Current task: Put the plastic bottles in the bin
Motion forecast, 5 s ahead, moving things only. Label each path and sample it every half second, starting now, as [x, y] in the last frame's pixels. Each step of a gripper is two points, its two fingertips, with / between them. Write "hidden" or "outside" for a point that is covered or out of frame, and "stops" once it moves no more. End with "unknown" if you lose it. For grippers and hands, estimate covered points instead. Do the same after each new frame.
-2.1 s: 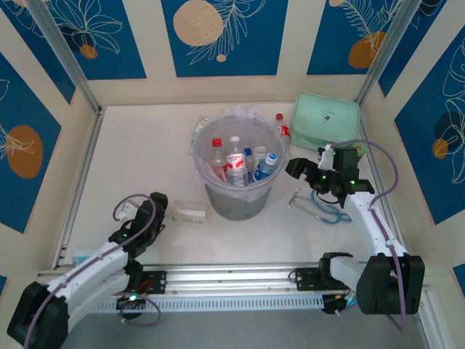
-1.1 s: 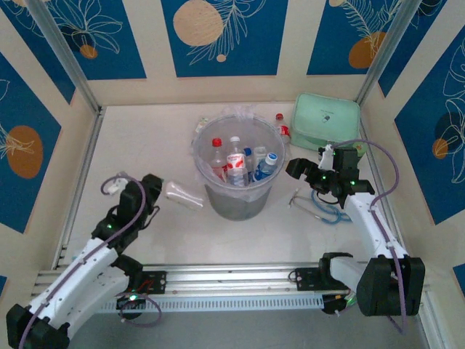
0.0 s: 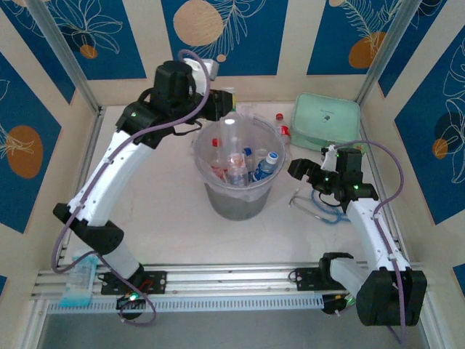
clear bottle with white cap: [231, 128] [233, 140] [236, 152] [238, 162] [239, 162] [241, 163] [241, 163] [241, 163] [241, 163] [240, 164] [237, 165]
large cola bottle with red label: [284, 135] [284, 135] [284, 135] [284, 135] [283, 135] [283, 135] [284, 132] [291, 119] [276, 123] [257, 135] [243, 147]
robot's left gripper: [222, 97]/[230, 98] [230, 127]/[238, 129] [223, 120]/[242, 127] [219, 138]/[237, 145] [168, 166]/[190, 167] [167, 187]/[192, 186] [170, 188]/[195, 187] [163, 165]/[190, 166] [178, 154]/[206, 158] [181, 152]/[209, 155] [183, 151]/[211, 155]
robot's right gripper: [291, 168]/[310, 177] [291, 168]/[310, 177] [292, 163]/[311, 172] [292, 151]/[304, 154] [281, 145]/[300, 148] [278, 149]/[296, 152] [282, 149]/[291, 150] [302, 128]/[311, 129] [276, 144]/[285, 144] [253, 160]/[261, 159] [248, 150]/[268, 147]

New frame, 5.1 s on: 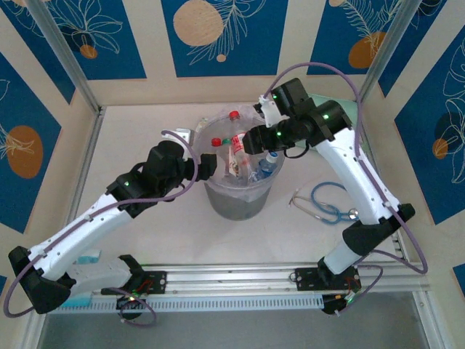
clear bottle with green band: [201, 133] [201, 133] [201, 133] [201, 133] [201, 133] [200, 133] [182, 127] [161, 118] [183, 140] [200, 146] [236, 121]
robot's left gripper: [183, 151]/[211, 155] [185, 151]/[212, 155] [181, 134]/[210, 139] [164, 127]/[188, 123] [180, 154]/[200, 148] [188, 148]/[199, 146] [179, 142]/[187, 141] [152, 142]/[160, 141] [181, 166]/[187, 168] [193, 172]/[199, 175] [182, 162]/[201, 168]
robot's right gripper: [247, 147]/[263, 144] [245, 151]/[253, 149] [250, 138]/[265, 136] [289, 133]/[305, 136] [304, 143]/[320, 147] [307, 144]/[323, 149] [309, 145]/[325, 149] [276, 130]/[289, 131] [205, 127]/[223, 118] [203, 128]/[215, 124] [241, 100]/[252, 98]

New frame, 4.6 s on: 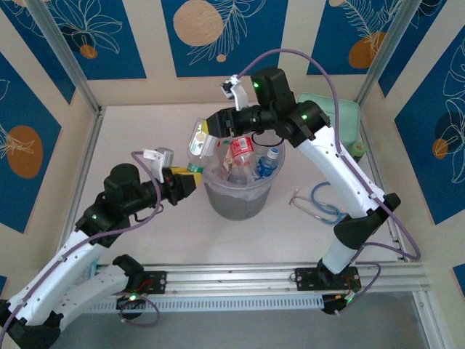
clear bottle with white cap: [234, 167] [234, 167] [233, 167] [232, 167] [232, 167] [232, 168] [232, 168] [232, 168] [226, 166] [195, 159] [177, 154]
large cola bottle with red label: [242, 151] [242, 151] [241, 151] [238, 148] [236, 147] [237, 149] [238, 150] [238, 150] [232, 148] [199, 142] [179, 138]
clear bottle with green band: [201, 147] [244, 115] [259, 121] [259, 134] [254, 143] [252, 146] [251, 146] [251, 146] [245, 145] [214, 136] [195, 131]
gray bin with plastic liner: [238, 166] [238, 166] [238, 166] [238, 165] [237, 164] [239, 166] [240, 167] [240, 167] [233, 165] [201, 158] [181, 153]
small bottle with red cap: [217, 161] [217, 161] [216, 161] [215, 161] [215, 161] [216, 161] [217, 161] [217, 161] [211, 161] [181, 157] [163, 155]
bottle with blue label: [267, 164] [267, 164] [266, 164] [265, 167] [262, 169] [261, 172] [262, 173] [262, 173] [255, 171] [224, 159] [205, 152]
robot's left gripper: [193, 171]/[199, 175] [182, 161]/[201, 167] [185, 162]/[207, 164] [186, 160]/[208, 162] [186, 160]/[208, 162] [185, 160]/[207, 162] [182, 155]/[205, 157] [184, 155]/[207, 157] [147, 151]/[175, 150] [93, 193]/[120, 178] [93, 199]/[118, 182]
robot's right gripper: [205, 127]/[215, 124] [250, 96]/[261, 94] [289, 96]/[304, 94] [257, 120]/[270, 114] [246, 135]/[257, 127] [244, 136]/[264, 124] [261, 126]/[273, 121] [278, 127]/[297, 126] [277, 160]/[290, 163] [241, 149]/[251, 153] [211, 131]/[224, 135]

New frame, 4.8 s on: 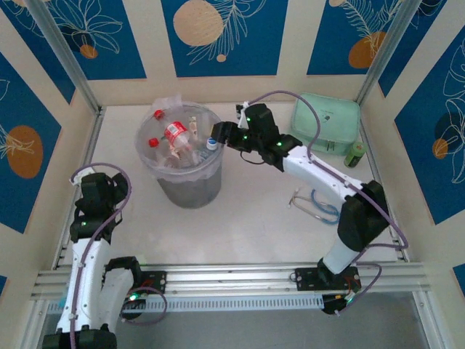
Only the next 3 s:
clear bottle with white cap: [177, 154] [177, 154] [177, 153] [187, 152] [197, 151] stops
large cola bottle with red label: [179, 138] [179, 138] [179, 137] [188, 136] [198, 134] stops
clear bottle with green band: [195, 132] [195, 131] [195, 131] [203, 128] [212, 126] stops
gray bin with plastic liner: [181, 153] [181, 153] [181, 153] [191, 151] [200, 150] stops
small bottle with red cap: [163, 155] [162, 155] [162, 155] [172, 155] [181, 155] stops
bottle with blue label: [206, 152] [205, 152] [205, 151] [215, 148] [225, 145] stops
robot's left gripper: [91, 197]/[116, 180] [105, 209]/[127, 193] [113, 192]/[136, 180] [118, 174]/[142, 165] [134, 162]/[158, 161] [138, 167]/[163, 168] [137, 164]/[162, 165]
robot's right gripper: [213, 132]/[223, 136] [258, 124]/[279, 129] [294, 156]/[318, 159] [288, 164]/[312, 161] [294, 164]/[317, 164] stops

